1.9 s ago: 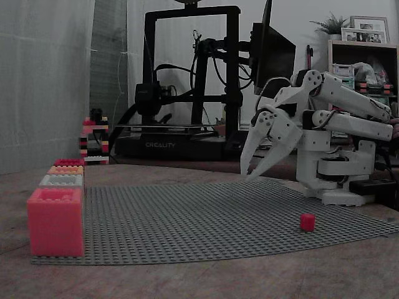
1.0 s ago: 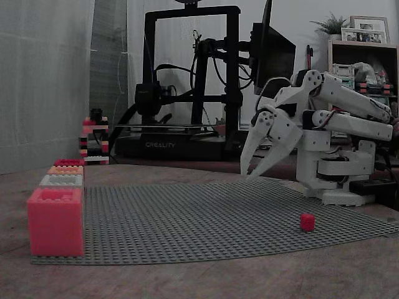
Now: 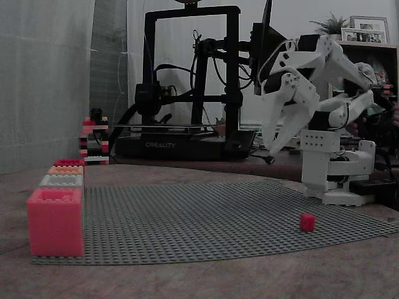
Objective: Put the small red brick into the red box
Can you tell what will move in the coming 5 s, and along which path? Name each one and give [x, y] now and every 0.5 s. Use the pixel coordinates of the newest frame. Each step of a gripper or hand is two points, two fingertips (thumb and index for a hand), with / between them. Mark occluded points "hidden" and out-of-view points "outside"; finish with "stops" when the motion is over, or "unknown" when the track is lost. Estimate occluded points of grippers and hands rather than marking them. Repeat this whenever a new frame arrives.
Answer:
small red brick: [307, 222] [307, 222] [307, 222] [307, 222] [307, 222] [307, 222] [308, 222] [311, 222] [314, 222] [320, 220] [321, 218]
human hand on the right: [395, 116]/[392, 108] [389, 107]/[387, 100] [385, 102]/[382, 95] stops
human hand on the left: [353, 124]/[347, 128] [358, 123]/[353, 126] [361, 125]/[355, 128] [361, 128]/[356, 131] [361, 130]/[355, 132] outside outside outside outside outside outside
gripper: [269, 153]/[269, 153] [291, 159]/[291, 159] [310, 167]/[310, 167] [327, 177]/[327, 177] [329, 194]/[329, 194] [314, 205]/[307, 208] [312, 203]/[300, 207] [317, 212]/[306, 217] [321, 221]/[309, 227] [320, 227]/[311, 231] [320, 226]/[317, 227]

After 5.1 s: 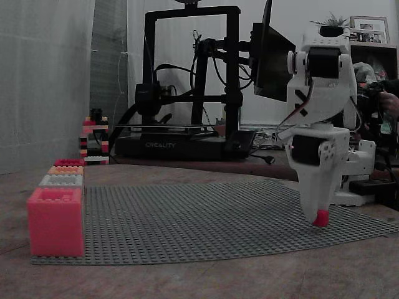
small red brick: [320, 217] [235, 184] [169, 166] [112, 110] [97, 131] [85, 145] [80, 149] [75, 155] hidden hidden hidden
human hand on the right: [382, 100]/[379, 94] [379, 93]/[372, 94] [377, 90]/[369, 93] [375, 88]/[365, 92] [368, 88]/[359, 93] [363, 90]/[353, 95] [360, 91]/[352, 96] [360, 92]/[350, 97] [370, 88]/[361, 93] [380, 97]/[373, 99] [391, 114]/[386, 112]
human hand on the left: outside outside [337, 102]/[333, 106] [332, 100]/[327, 105] [324, 105]/[319, 110] [322, 111]/[318, 116] outside outside [324, 96]/[319, 100] outside outside
gripper: [320, 224]/[316, 226] [241, 192]/[235, 191] [171, 171]/[166, 170] [112, 117]/[109, 114] [99, 137]/[97, 134] [87, 148]/[85, 145] [81, 152]/[79, 149] [77, 156]/[74, 151] [76, 151]/[75, 149] [129, 128]/[129, 128] [210, 161]/[210, 161]

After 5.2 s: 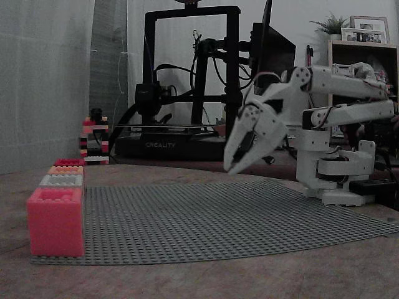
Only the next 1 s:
gripper: [226, 171]/[226, 171] [241, 178]/[241, 178] [247, 181]/[247, 181]

